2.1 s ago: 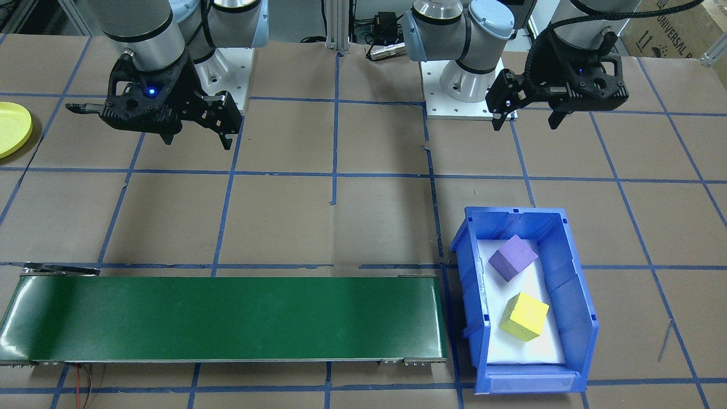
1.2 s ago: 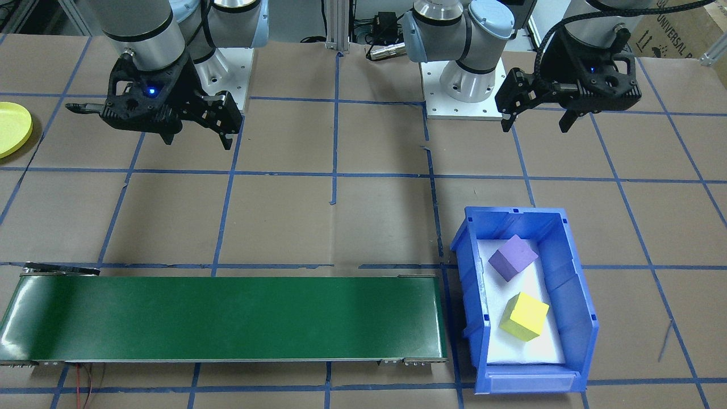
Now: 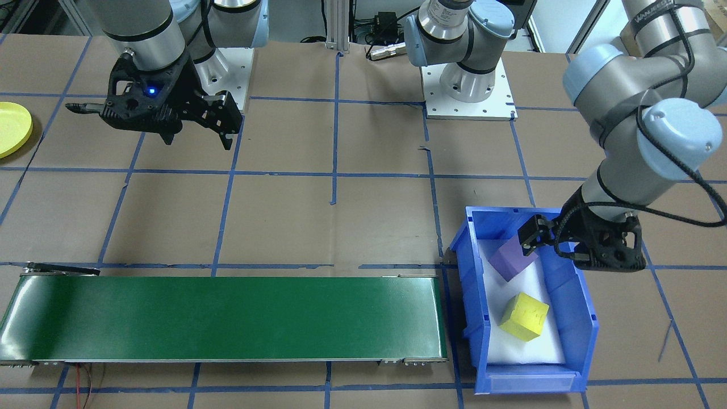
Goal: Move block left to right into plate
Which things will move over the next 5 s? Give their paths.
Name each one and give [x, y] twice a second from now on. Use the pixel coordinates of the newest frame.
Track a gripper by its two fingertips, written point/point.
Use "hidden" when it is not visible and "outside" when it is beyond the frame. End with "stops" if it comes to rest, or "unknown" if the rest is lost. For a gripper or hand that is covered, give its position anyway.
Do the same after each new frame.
right gripper: [526, 254]/[582, 256] [506, 266]/[559, 267] [501, 265]/[553, 266] [501, 268]/[553, 270] [511, 288]/[564, 291] [521, 308]/[576, 311] [518, 309]/[570, 318] [510, 304]/[559, 321] [502, 300]/[548, 323] [507, 296]/[550, 315] [509, 292]/[549, 306]

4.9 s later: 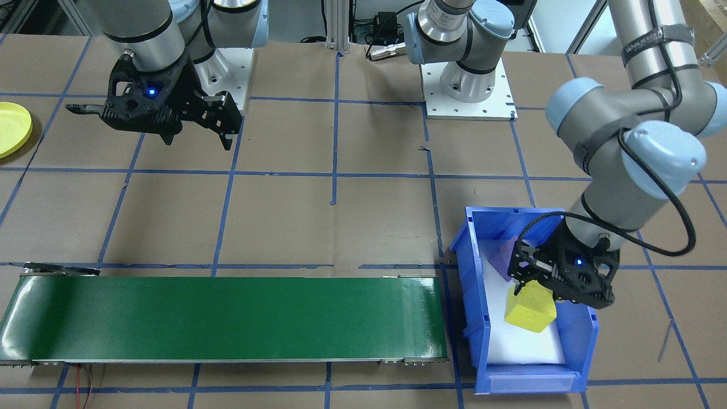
yellow cube: [530, 307] [469, 307] [410, 308] [399, 312] [386, 316] [362, 316] [346, 316] [330, 316] [306, 316] [292, 316] [277, 317]
left gripper: [168, 143]/[227, 149] [168, 143]/[227, 149] [168, 143]/[227, 149] [168, 143]/[227, 149] [170, 145]/[228, 151] [178, 157]/[235, 163] [168, 167]/[225, 172] [153, 181]/[210, 185] [96, 220]/[157, 225] [67, 250]/[128, 257] [41, 278]/[102, 285]
right gripper: [516, 292]/[556, 306] [456, 291]/[495, 305] [401, 289]/[439, 304] [397, 286]/[441, 304] [409, 279]/[459, 300] [503, 257]/[562, 282] [503, 253]/[554, 279] [503, 250]/[546, 276] [497, 247]/[536, 274] [495, 246]/[533, 273] [492, 246]/[529, 273]

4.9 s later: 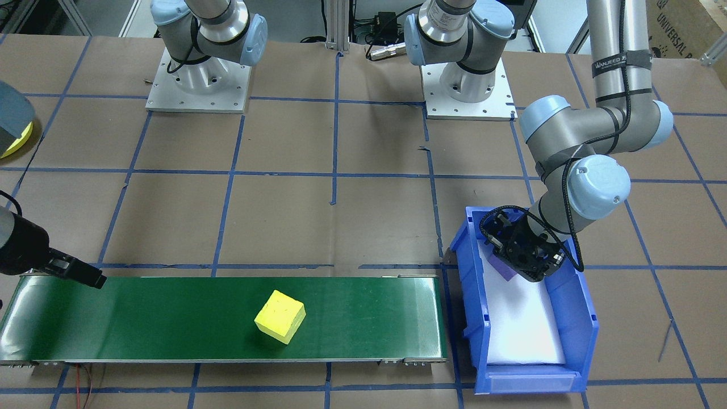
yellow cube: [279, 317] [258, 317] [237, 317] [220, 317] [203, 317] [187, 317] [167, 317] [145, 317] [124, 317] [106, 317] [90, 319]
purple cube: [512, 258] [512, 258] [528, 270] [495, 278] [450, 285] [404, 292] [381, 296] [363, 300] [346, 303] [328, 303] [310, 304]
left gripper: [41, 277]/[101, 285] [45, 280]/[105, 287] [45, 281]/[107, 287] [46, 281]/[107, 288] [46, 282]/[107, 289] [47, 283]/[107, 291] [47, 285]/[106, 293] [47, 287]/[105, 297] [48, 290]/[103, 300] [49, 295]/[105, 304] [49, 301]/[104, 311]
right gripper: [492, 245]/[529, 273] [496, 248]/[529, 272] [512, 262]/[545, 280] [480, 270]/[512, 287] [435, 278]/[467, 293] [390, 285]/[421, 299] [409, 250]/[448, 261] [446, 203]/[496, 212] [483, 156]/[543, 163] [489, 138]/[550, 143] [492, 127]/[553, 132]

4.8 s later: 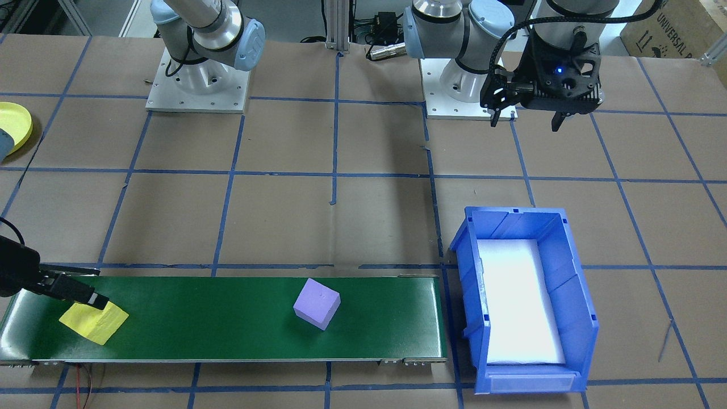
yellow cube: [94, 317] [82, 323] [70, 329] hidden hidden hidden hidden hidden hidden [1, 123] [1, 123]
purple cube: [317, 303] [298, 304] [279, 304] [261, 304] [244, 304] [226, 304] [208, 304] [191, 304] [174, 304] [153, 304] [131, 304]
left gripper: [50, 298]/[106, 307] [48, 308]/[102, 317] [45, 317]/[98, 326] outside outside outside outside outside outside outside outside

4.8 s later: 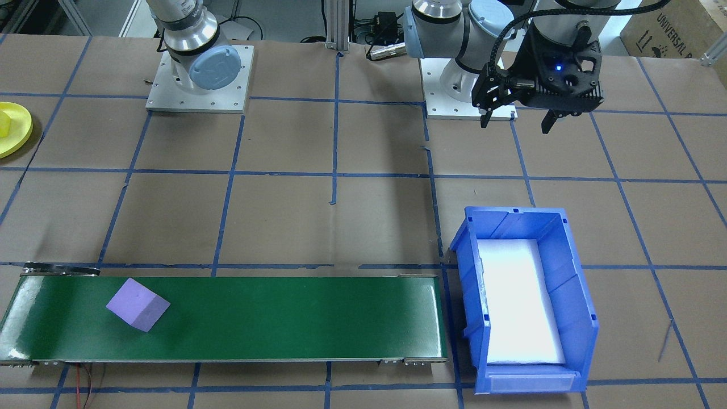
purple cube: [139, 304] [119, 304] [99, 304] [83, 304] [67, 304] [56, 297] [46, 289] [36, 281] hidden hidden hidden
left gripper: outside outside [16, 266]/[74, 274] [18, 282]/[73, 291] [20, 303]/[72, 313] [15, 298]/[66, 308] [10, 289]/[60, 300] [4, 281]/[54, 291] outside outside outside

